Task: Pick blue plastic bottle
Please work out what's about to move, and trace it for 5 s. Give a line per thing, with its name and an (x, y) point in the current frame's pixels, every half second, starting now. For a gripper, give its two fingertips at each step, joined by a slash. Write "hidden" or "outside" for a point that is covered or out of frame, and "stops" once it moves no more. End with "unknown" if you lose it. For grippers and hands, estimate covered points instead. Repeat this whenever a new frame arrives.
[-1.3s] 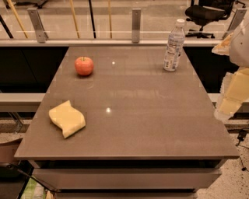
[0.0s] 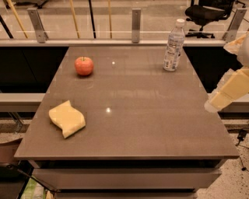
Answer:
robot gripper: (208, 109)/(210, 97) (199, 98)/(203, 87) (189, 87)/(195, 78) (188, 78)/(195, 70) (188, 75)/(195, 68) (184, 72)/(191, 65) (177, 67)/(185, 61) (171, 62)/(178, 56) (166, 57)/(174, 52) (163, 54)/(172, 49) (161, 52)/(170, 47)

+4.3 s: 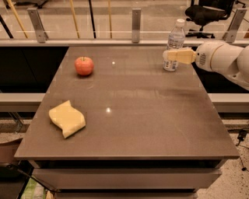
clear plastic water bottle: (174, 47) (174, 47) (174, 47) (174, 47) (175, 47) (175, 46) (175, 46) (173, 44) (174, 36) (176, 27) (175, 21)
robot gripper: (164, 55)/(173, 49) (162, 53)/(171, 48) (160, 51)/(170, 45) (159, 48)/(170, 42) (161, 46)/(170, 41) (164, 45)/(170, 40) (165, 44)/(170, 40) (163, 42)/(169, 38) (164, 35)/(170, 31) (165, 27)/(171, 24) (165, 22)/(170, 18)

